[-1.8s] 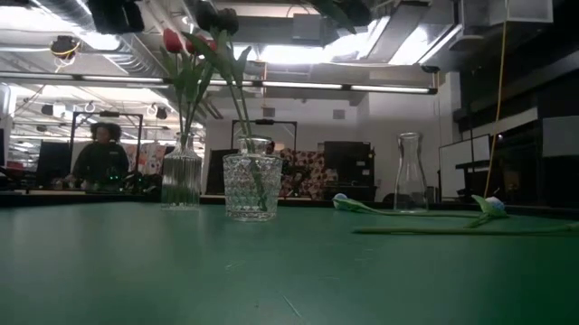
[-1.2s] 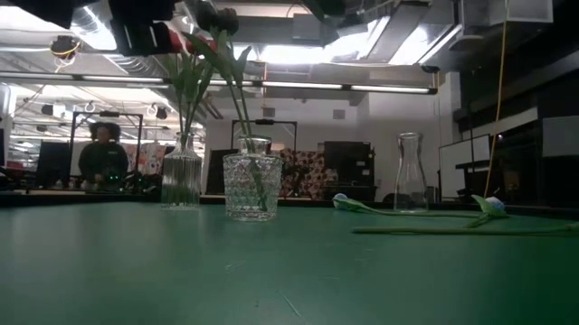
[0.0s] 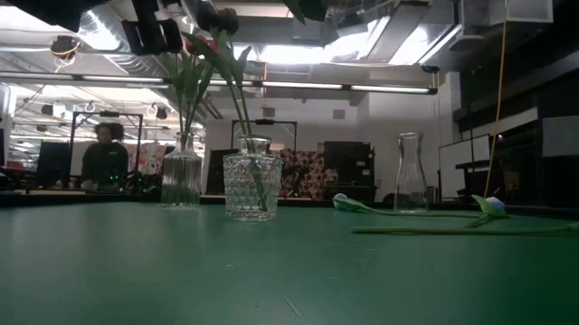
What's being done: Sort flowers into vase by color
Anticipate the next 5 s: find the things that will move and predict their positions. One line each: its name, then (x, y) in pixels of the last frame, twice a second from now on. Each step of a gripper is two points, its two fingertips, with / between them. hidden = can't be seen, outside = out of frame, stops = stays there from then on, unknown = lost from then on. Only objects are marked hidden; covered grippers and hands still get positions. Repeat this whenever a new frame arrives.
black tulip: (300, 5) (303, 2) hidden hidden hidden (261, 36) (249, 43) (256, 56) (258, 66) (259, 78) (244, 87)
robot's left gripper: outside outside outside outside outside (267, 5)/(267, 5) (250, 6)/(250, 6) (260, 28)/(260, 28) (263, 70)/(263, 70) (260, 98)/(260, 98) (256, 115)/(259, 114)

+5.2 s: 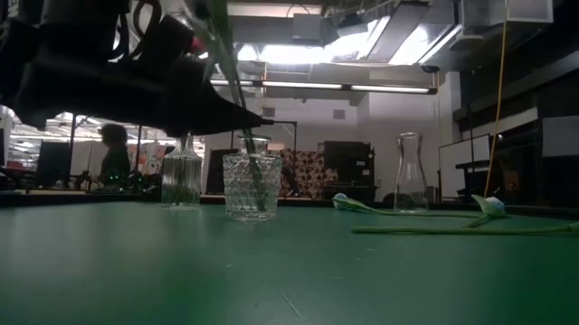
pale blue tulip: (394, 210) (394, 210) (394, 210) (394, 210) (394, 210) (394, 210) (394, 210) (392, 211) (343, 202) hidden hidden
robot's left gripper: (252, 122)/(258, 121) (241, 93)/(252, 86) (199, 96)/(205, 76) (180, 100)/(186, 70) (165, 102)/(164, 58) (161, 104)/(160, 58) (161, 104)/(161, 57) (160, 106)/(161, 59) (160, 105)/(162, 58) (179, 64)/(179, 6) outside
robot's right gripper: outside outside outside (386, 124)/(386, 118) (393, 196)/(395, 192) (395, 205)/(396, 202) (392, 204)/(396, 201) (394, 216)/(396, 215) (381, 202)/(381, 202) (357, 161)/(357, 161) (360, 63)/(360, 63)

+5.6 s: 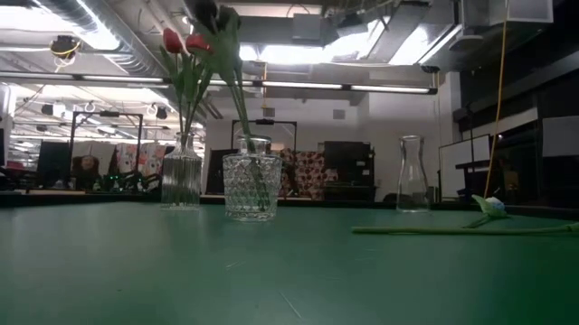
pale blue tulip: hidden hidden hidden hidden hidden hidden hidden hidden (380, 16) (388, 25) (391, 27)
robot's left gripper: outside outside outside outside outside outside outside outside outside (396, 17)/(396, 17) (395, 17)/(395, 17)
robot's right gripper: outside outside outside outside outside outside outside (440, 64)/(444, 62) (454, 58)/(459, 57) (466, 48)/(472, 48) (466, 49)/(471, 49)

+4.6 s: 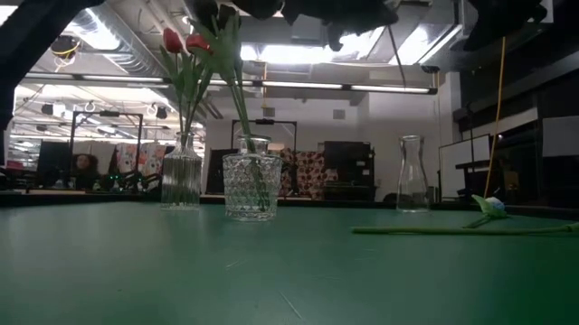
pale blue tulip: (390, 27) (392, 27) (387, 20) (337, 9) (305, 7) (303, 7) (299, 5) (299, 5) (301, 5) hidden hidden
robot's left gripper: (395, 18)/(395, 18) (397, 14)/(397, 14) outside outside outside outside outside outside outside outside outside
robot's right gripper: (466, 49)/(471, 48) (466, 49)/(471, 49) (465, 50)/(469, 50) (464, 51)/(468, 51) (461, 48)/(465, 48) (462, 48)/(466, 49) (461, 49)/(465, 49) (459, 47)/(462, 48) (457, 49)/(461, 49) (433, 24)/(435, 25) outside

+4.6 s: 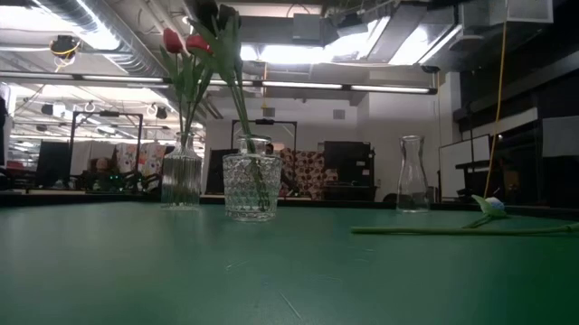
pale blue tulip: hidden hidden hidden hidden (346, 15) (346, 20) (342, 27) stops
robot's left gripper: outside outside outside outside outside (348, 7)/(348, 7) (352, 24)/(352, 24) (352, 26)/(352, 26) (353, 15)/(353, 15) (354, 16)/(354, 16) (353, 24)/(353, 23)
robot's right gripper: (427, 8)/(429, 9) outside outside outside outside outside/(376, 5) outside outside outside/(338, 8) (332, 5)/(333, 12) (330, 9)/(330, 10)

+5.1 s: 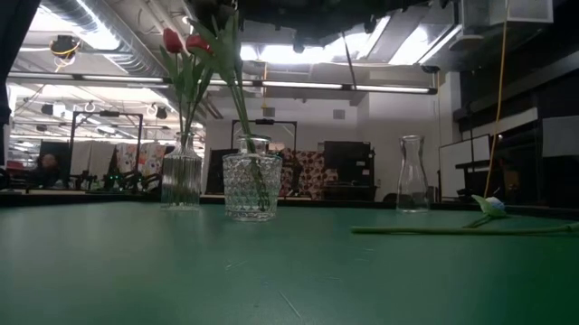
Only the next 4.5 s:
pale blue tulip: (342, 27) (361, 25) (382, 27) (392, 39) (401, 51) (407, 77) (409, 95) (410, 103) (407, 110) (401, 113)
robot's left gripper: (352, 25)/(353, 23) (334, 16)/(340, 1) outside outside outside outside outside outside stops
robot's right gripper: (330, 10)/(330, 10) (348, 2)/(348, 2) (370, 11)/(370, 11) (382, 29)/(382, 29) (396, 44)/(396, 44) (397, 62)/(397, 62) (399, 86)/(399, 86) (398, 84)/(400, 90) (404, 66)/(402, 77) (423, 58)/(422, 69)

